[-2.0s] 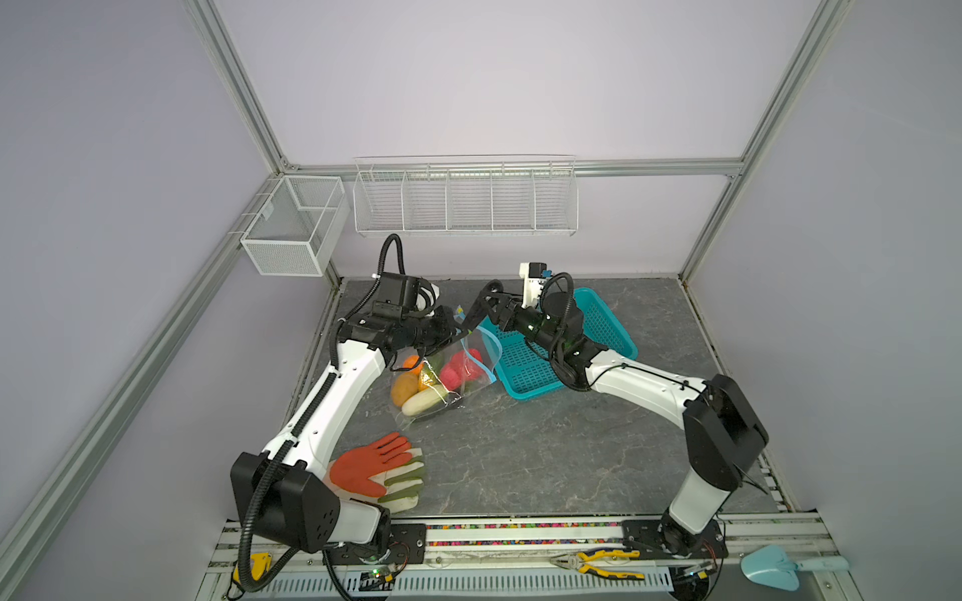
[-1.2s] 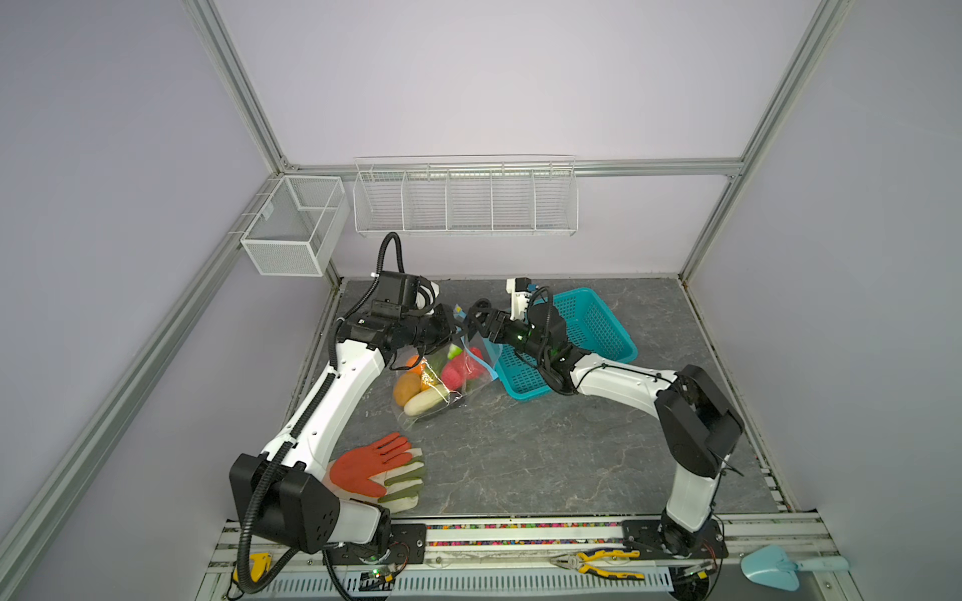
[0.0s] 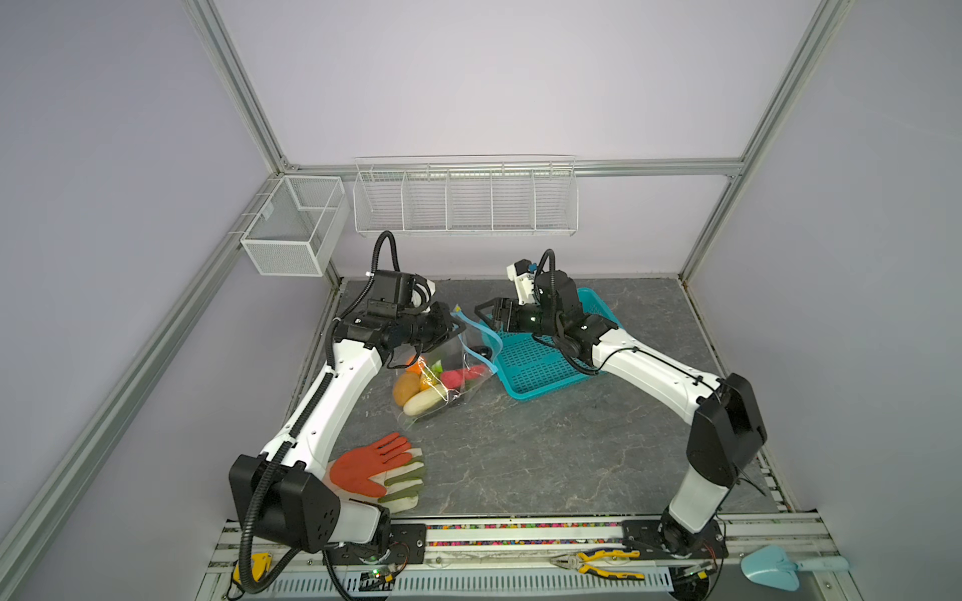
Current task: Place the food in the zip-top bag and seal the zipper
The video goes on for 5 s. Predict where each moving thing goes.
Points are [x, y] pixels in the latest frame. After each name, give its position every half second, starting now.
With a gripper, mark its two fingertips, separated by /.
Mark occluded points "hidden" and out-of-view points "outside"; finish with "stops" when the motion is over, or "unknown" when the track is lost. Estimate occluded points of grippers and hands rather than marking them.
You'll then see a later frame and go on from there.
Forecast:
clear zip-top bag with blue zipper: [445, 373] [445, 373] [445, 373] [445, 371] [444, 366] [445, 356] [445, 349] [445, 358] stops
dark purple eggplant: [460, 361] [460, 361] [460, 361] [459, 359] [454, 354] [441, 365] [431, 376] [425, 383] stops
red bell pepper: [471, 374] [471, 374] [471, 374] [469, 373] [468, 365] [466, 356] [463, 352] [459, 363] stops
round red fruit: [452, 380] [452, 380] [452, 380] [451, 379] [453, 374] [451, 363] [446, 357] [442, 366] stops
white radish with green leaves: [425, 400] [425, 400] [425, 400] [425, 400] [430, 396] [441, 390] [446, 387] [442, 396] stops
robot's left gripper: [464, 327]/[464, 327] [463, 327]/[464, 327] [463, 327]/[464, 327] [463, 327]/[463, 327] [456, 320]/[456, 320] [441, 314]/[442, 314] [436, 310]/[436, 310] [443, 323]/[443, 323] stops
robot's right gripper: [476, 310]/[494, 311] [497, 334]/[510, 337] [491, 343]/[497, 345] [488, 344]/[489, 345] [484, 334]/[485, 335] [480, 317]/[481, 317] [476, 310]/[479, 311] [495, 343]/[508, 344] [549, 407]/[568, 399] [541, 411]/[560, 402] [526, 382]/[544, 373]

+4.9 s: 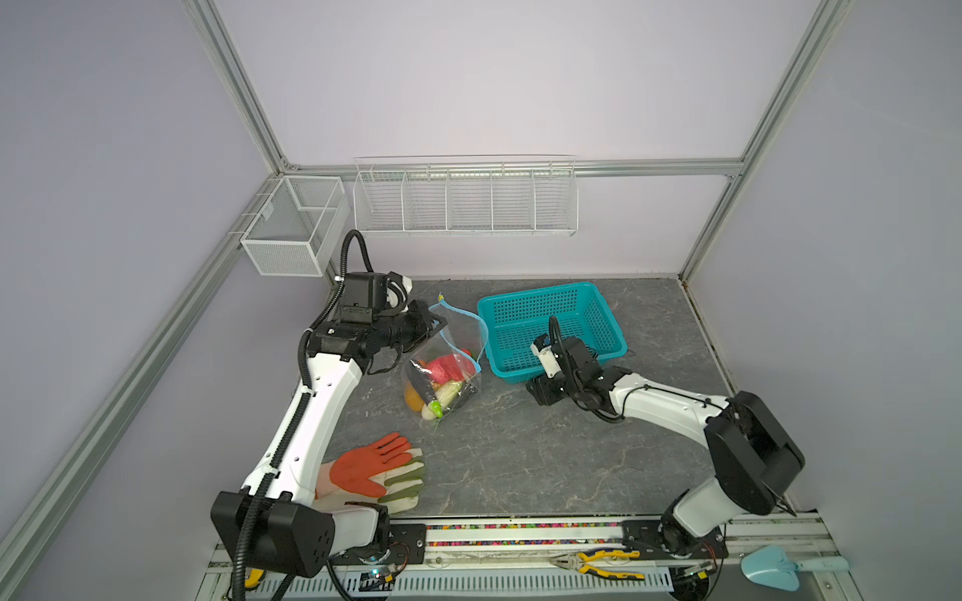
clear zip-top bag with blue zipper: [445, 361] [445, 361] [445, 361] [445, 362] [445, 362] [444, 363] [442, 365] [444, 361] [462, 363] [498, 376] [522, 386]
dark purple eggplant: [422, 386] [422, 386] [423, 386] [424, 386] [424, 386] [424, 386] [424, 386] [425, 391] [449, 400] [494, 416] [518, 429]
teal plastic basket: [550, 329] [546, 313] stops
red bell pepper: [458, 367] [458, 367] [458, 366] [458, 365] [458, 365] [457, 365] [455, 365] [455, 365] [471, 370] [507, 380] [530, 389]
round red fruit: [439, 371] [439, 371] [441, 370] [442, 370] [442, 370] [441, 370] [439, 371] [439, 370] [459, 376] [497, 389] [518, 399]
small orange fruit: [416, 383] [416, 383] [416, 383] [416, 383] [416, 383] [416, 383] [415, 383] [419, 387] [445, 394] [487, 407] [507, 417]
yellow-brown potato: [415, 398] [415, 397] [415, 396] [415, 395] [415, 395] [414, 396] [413, 397] [419, 401] [448, 412] [495, 430] [519, 442]
white radish with green leaves: [443, 397] [443, 397] [444, 397] [445, 397] [445, 397] [444, 397] [443, 397] [444, 398] [469, 405] [514, 419] [538, 426]
robot's left gripper: [444, 323]/[445, 322] [444, 323]/[445, 322] [444, 323]/[444, 323] [442, 326]/[442, 326] [441, 326]/[442, 326] [441, 327]/[442, 327] [441, 327]/[441, 327] [435, 322]/[442, 317] [404, 300]/[427, 289] [412, 318]/[431, 316] [446, 340]/[456, 345]
robot's right gripper: [527, 387]/[546, 378] [523, 363]/[542, 355] [524, 355]/[542, 347] [511, 374]/[525, 364] [468, 387]/[485, 370] [462, 373]/[472, 364] [467, 368]/[469, 366] [470, 352]/[471, 351] [483, 343]/[484, 341] [517, 345]/[517, 343] [546, 356]/[546, 354]

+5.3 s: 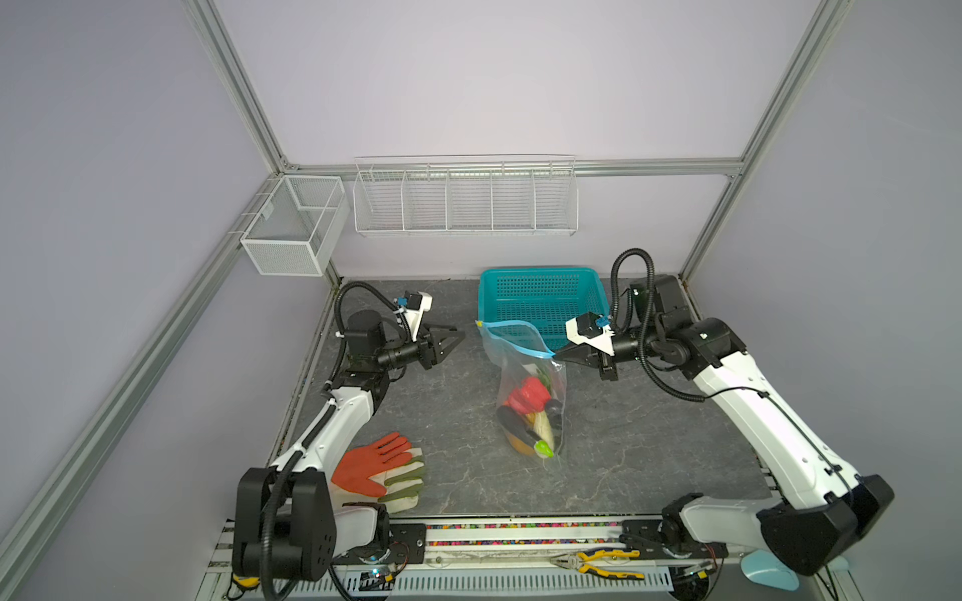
clear zip-top bag with blue zipper: [528, 385] [527, 385] [525, 385] [522, 383] [522, 382] [523, 381] [525, 380] [525, 378] [522, 375] [511, 371] [505, 371]
dark purple eggplant: [522, 430] [523, 430] [525, 430] [529, 425] [529, 425] [530, 425] [531, 423] [531, 422] [528, 419] [519, 414] [513, 413]
round red fruit: [520, 401] [519, 398] [517, 398] [511, 397] [511, 397] [513, 394] [514, 392] [515, 391] [512, 389] [503, 388] [499, 389]
small orange fruit: [508, 418] [508, 418] [507, 418] [499, 416] [499, 415] [501, 412] [502, 410] [503, 409] [500, 407] [490, 406] [484, 408]
yellow-brown potato: [522, 442] [522, 442] [523, 442] [528, 437] [528, 437] [528, 435] [529, 434] [529, 431] [527, 428] [518, 421] [514, 421]
white radish with green leaves: [541, 425] [544, 424] [544, 422] [546, 407] [546, 407] [548, 407] [549, 407] [549, 405] [544, 398] [528, 382] [519, 378]
robot's left gripper: [456, 329]/[463, 335] [481, 323]/[484, 328] [484, 325]/[484, 325] [464, 324]/[465, 329] [445, 329]/[449, 342] [451, 340]/[462, 358] [459, 344]/[468, 360] [469, 347]/[473, 355] [471, 350]/[471, 350] [458, 351]/[458, 351] [452, 355]/[453, 355]
robot's right gripper: [554, 358]/[554, 356] [553, 360]/[553, 358] [554, 356]/[553, 354] [554, 344]/[554, 342] [555, 343]/[555, 342] [555, 344]/[555, 342] [555, 344]/[555, 342] [554, 343]/[554, 341] [554, 343]/[554, 341] [553, 336]/[552, 334] [547, 353]/[546, 328]

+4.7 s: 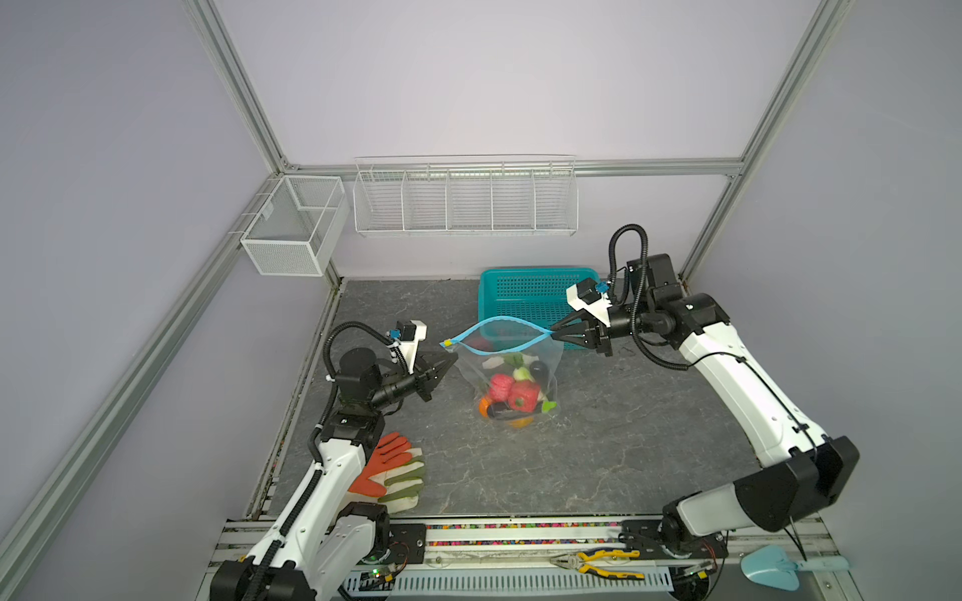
clear zip-top bag with blue zipper: [508, 370] [504, 371] [498, 377] [496, 380] [496, 382] [495, 384] stops
dark purple eggplant: [516, 412] [511, 413] [504, 417] [501, 418] [500, 418] stops
round red fruit: [501, 388] [498, 389] [492, 394] [489, 396] [488, 397] [488, 398] stops
small orange fruit: [487, 406] [483, 409] [480, 420] [477, 423] [476, 425] [476, 426] [475, 428] stops
white radish with green leaves: [523, 377] [517, 379] [505, 380] [500, 380] [498, 381] [497, 382] stops
robot's right gripper: [551, 338]/[551, 330] [542, 364]/[539, 328] [505, 375]/[495, 333] [478, 362]/[466, 329] [469, 362]/[458, 336] [468, 359]/[460, 339] [467, 355]/[463, 346] [468, 356]/[465, 349] [468, 355]/[466, 349] [468, 355]/[466, 348] [481, 365]/[470, 340]

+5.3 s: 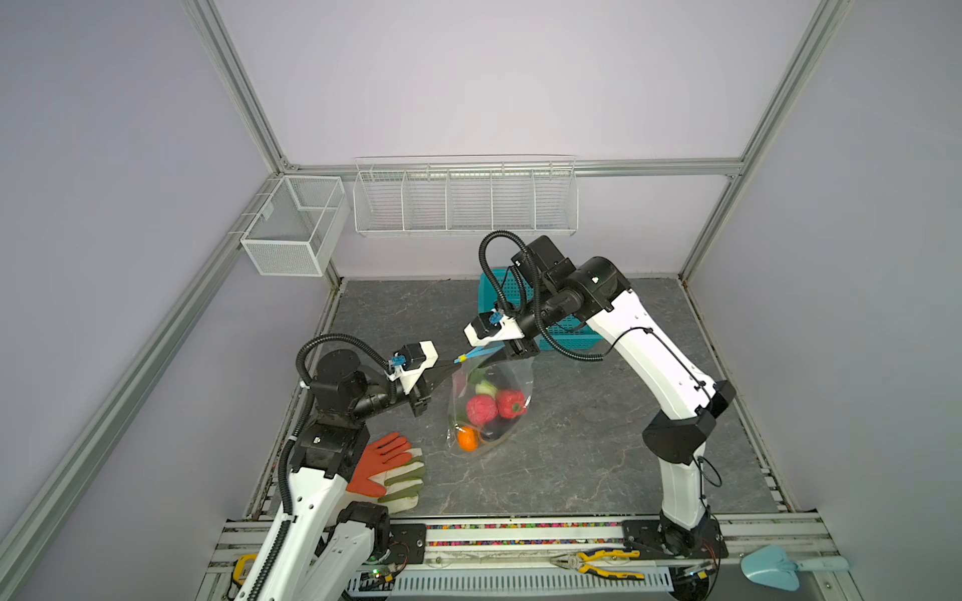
clear zip-top bag with blue zipper: [490, 395] [490, 396] [490, 397] [489, 397] [487, 395] [485, 390] [480, 382] [472, 379] [462, 378] [452, 377] [446, 377]
dark purple eggplant: [493, 428] [493, 428] [493, 428] [492, 428] [487, 427] [481, 424] [475, 418] [469, 411] [460, 411] [450, 413] [446, 413]
red bell pepper: [511, 404] [511, 404] [511, 404] [510, 405] [508, 406] [503, 407] [498, 405] [493, 399] [483, 400] [473, 402] [468, 403]
round red fruit: [481, 409] [481, 409] [481, 409] [480, 409] [478, 407] [473, 402] [470, 395] [465, 390] [456, 390] [446, 390] [441, 391]
small orange fruit: [467, 439] [467, 439] [467, 439] [466, 438] [460, 434] [452, 425] [449, 415] [447, 410] [438, 409] [428, 409] [423, 409]
yellow-brown potato: [498, 431] [498, 431] [498, 431] [497, 431] [494, 430] [488, 427] [482, 421] [477, 418] [468, 419] [457, 421] [452, 422]
white radish with green leaves: [487, 391] [487, 391] [487, 391] [487, 390] [487, 388] [487, 387] [486, 383] [483, 378] [475, 378] [465, 380] [461, 380]
robot's left gripper: [458, 363]/[458, 363] [458, 365]/[458, 365] [458, 365]/[458, 366] [457, 363]/[457, 364] [451, 360]/[451, 360] [441, 353]/[441, 353] [428, 343]/[428, 344] [415, 339]/[415, 339] [398, 336]/[398, 336] [387, 339]/[387, 339] [383, 340]/[383, 340]
robot's right gripper: [481, 366]/[471, 345] [470, 367]/[463, 353] [466, 365]/[461, 355] [464, 362]/[462, 358] [465, 358]/[464, 354] [472, 349]/[471, 346] [477, 343]/[476, 340] [483, 340]/[482, 337] [487, 338]/[486, 335] stops

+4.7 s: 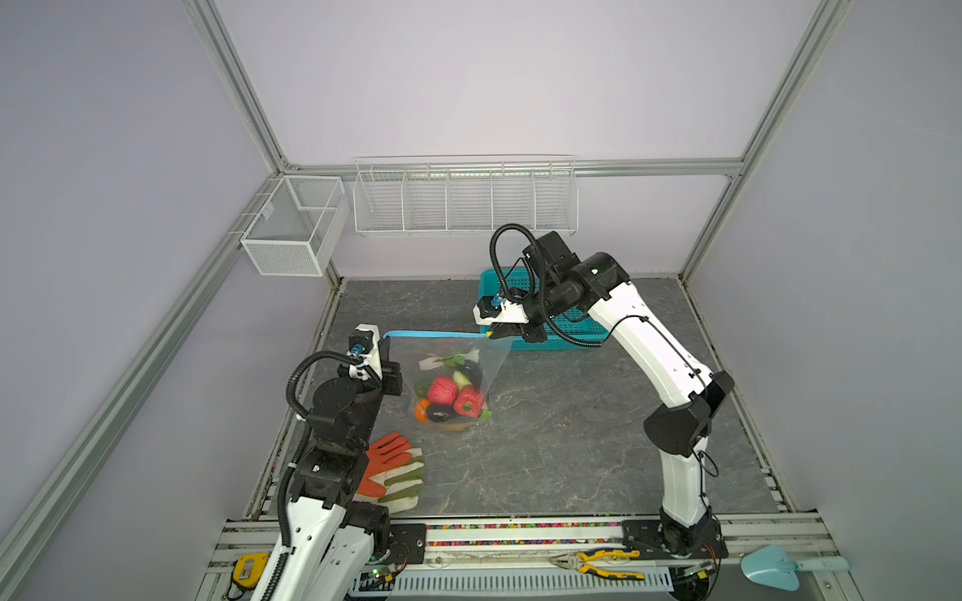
clear zip-top bag with blue zipper: [448, 377] [445, 377] [442, 379] [442, 379] [444, 371] [441, 375] [446, 386] [483, 391] [516, 387] [546, 390] [568, 397]
dark purple eggplant: [446, 413] [445, 413] [443, 413] [443, 414] [443, 405] [434, 412] [430, 421] [465, 430] [496, 431] [516, 421] [531, 415]
red bell pepper: [469, 403] [467, 403] [464, 401] [465, 401] [466, 393] [458, 405] [452, 422] [483, 427] [513, 422] [535, 418] [550, 418]
round red fruit: [442, 391] [440, 391] [439, 392] [439, 392] [439, 382] [433, 386] [437, 395] [474, 404] [507, 404] [534, 400] [553, 400]
small orange fruit: [424, 409] [422, 409] [421, 410] [422, 410] [421, 400] [412, 402] [415, 402] [454, 406] [481, 410] [496, 401] [508, 394]
yellow-brown potato: [452, 422] [451, 422] [449, 424] [449, 424] [449, 411] [438, 416] [432, 423] [466, 430] [494, 436] [504, 428] [510, 421]
white radish with green leaves: [461, 380] [460, 380] [457, 380] [457, 381] [457, 373] [454, 379] [458, 394] [493, 424] [522, 436] [537, 427] [547, 422]
robot's left gripper: [385, 339]/[385, 339] [381, 340]/[382, 340] [376, 341]/[377, 341] [376, 343]/[376, 343] [382, 332]/[382, 332] [379, 328]/[379, 328] [386, 326]/[386, 326] [447, 324]/[447, 324] [458, 317]/[482, 323] [458, 340]/[482, 344] [470, 349]/[492, 351]
robot's right gripper: [494, 337]/[493, 334] [495, 336]/[495, 333] [501, 335]/[501, 332] [503, 334]/[502, 332] [508, 329]/[508, 326] [511, 343]/[511, 340] [505, 388]/[505, 385] [523, 391]/[524, 389] [568, 382]/[570, 381] [623, 392]/[627, 392] [645, 410]/[666, 415]

